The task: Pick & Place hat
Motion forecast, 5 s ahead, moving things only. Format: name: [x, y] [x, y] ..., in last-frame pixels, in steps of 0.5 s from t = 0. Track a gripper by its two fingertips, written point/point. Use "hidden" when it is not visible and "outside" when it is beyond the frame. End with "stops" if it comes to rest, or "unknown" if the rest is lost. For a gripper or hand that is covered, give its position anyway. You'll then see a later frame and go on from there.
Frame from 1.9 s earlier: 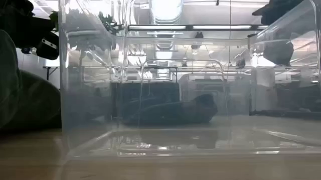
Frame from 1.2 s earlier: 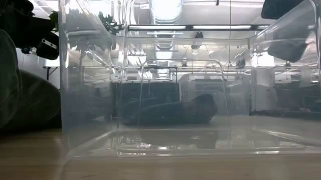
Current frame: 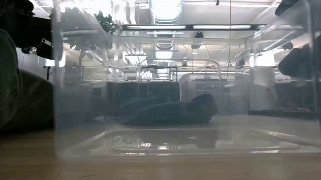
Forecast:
clear plastic bin: [187, 75] [175, 75] stops
dark cap with grey brim: hidden hidden hidden hidden hidden hidden [218, 4] [200, 47] [185, 85] [187, 90] [187, 90]
left gripper: [80, 50]/[93, 48] [80, 50]/[93, 48] [80, 50]/[93, 48] [80, 50]/[93, 48] [80, 51]/[93, 48] [80, 51]/[93, 49] [80, 52]/[93, 50] [80, 55]/[93, 52] stops
right gripper: [279, 67]/[288, 75] [287, 75]/[297, 83] [307, 62]/[315, 70] outside outside outside [201, 3]/[208, 3] [186, 19]/[195, 19] [171, 28]/[182, 29] [165, 15]/[180, 18] [161, 13]/[178, 17]

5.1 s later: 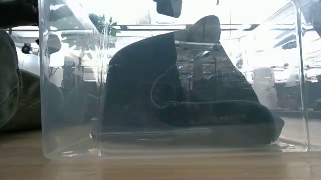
clear plastic bin: [175, 75] [175, 75] [175, 75] [175, 75] [173, 75] [163, 85] [160, 89] stops
dark cap with grey brim: [187, 90] [187, 90] [187, 90] [187, 90] [187, 82] [176, 44] [181, 85] [183, 98] stops
left gripper: [80, 57]/[93, 54] [80, 57]/[93, 54] [80, 57]/[93, 54] [80, 57]/[93, 54] [80, 57]/[93, 54] [80, 57]/[93, 54] [80, 57]/[93, 54] [80, 57]/[93, 54] [80, 57]/[93, 54] [86, 61]/[99, 58] [96, 67]/[110, 64]
right gripper: [160, 13]/[178, 17] [165, 1]/[177, 6] [163, 16]/[190, 17] [178, 44]/[190, 44] [180, 50]/[190, 49] outside [183, 33]/[201, 30] [173, 8]/[189, 9] outside outside outside

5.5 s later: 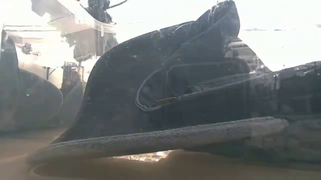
left gripper: [105, 73]/[120, 70] [112, 79]/[127, 76] [125, 90]/[140, 88] [140, 99]/[155, 96] [143, 100]/[158, 98] [145, 106]/[158, 103] [148, 105]/[156, 104] [146, 91]/[151, 90] [137, 74]/[142, 73] [127, 61]/[132, 60] outside

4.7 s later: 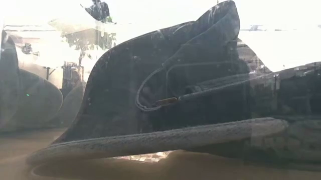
dark baseball cap: hidden hidden [196, 1] [185, 7] [168, 16] [150, 26] [143, 30] stops

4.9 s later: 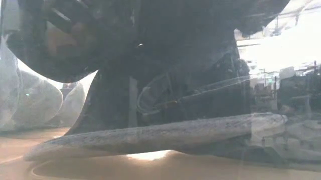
dark cap with grey brim: [182, 99] [182, 99] [182, 99] [182, 99] [182, 99] [182, 99] [180, 100] [173, 107] [168, 112] stops
dark baseball cap: [143, 30] [143, 30] [143, 30] [143, 30] [143, 30] [143, 30] [143, 33] [146, 43] [150, 54] stops

